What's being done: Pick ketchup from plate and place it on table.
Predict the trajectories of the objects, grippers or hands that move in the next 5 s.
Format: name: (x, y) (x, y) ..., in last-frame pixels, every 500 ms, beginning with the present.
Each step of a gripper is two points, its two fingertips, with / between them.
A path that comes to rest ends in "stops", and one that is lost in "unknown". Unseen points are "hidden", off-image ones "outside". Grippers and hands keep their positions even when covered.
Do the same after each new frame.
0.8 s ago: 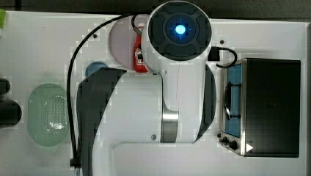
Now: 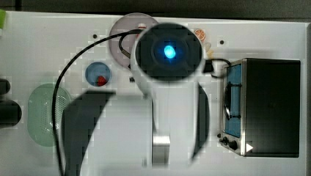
red ketchup bottle: (141, 50) (141, 50) (141, 50) (141, 50) (141, 49) (140, 46) (140, 43) (141, 41) hidden (170, 30) (174, 55)
gripper: (170, 93)/(143, 74) (164, 84)/(142, 75) (160, 76)/(138, 73) (157, 65)/(137, 62) (157, 58)/(137, 57) (153, 59)/(134, 58) (151, 55)/(137, 55) (152, 59)/(138, 58) (159, 55)/(142, 53) (180, 57)/(160, 51) (183, 84)/(165, 77)

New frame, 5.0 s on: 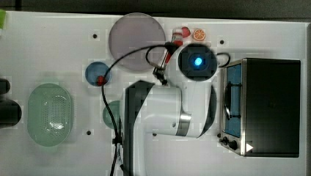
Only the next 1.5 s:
red ketchup bottle: (174, 57) (171, 72) (168, 86) (166, 94)
gripper: (182, 86)/(164, 79) (173, 108)/(159, 101) (171, 110)/(157, 104) (177, 102)/(158, 94)

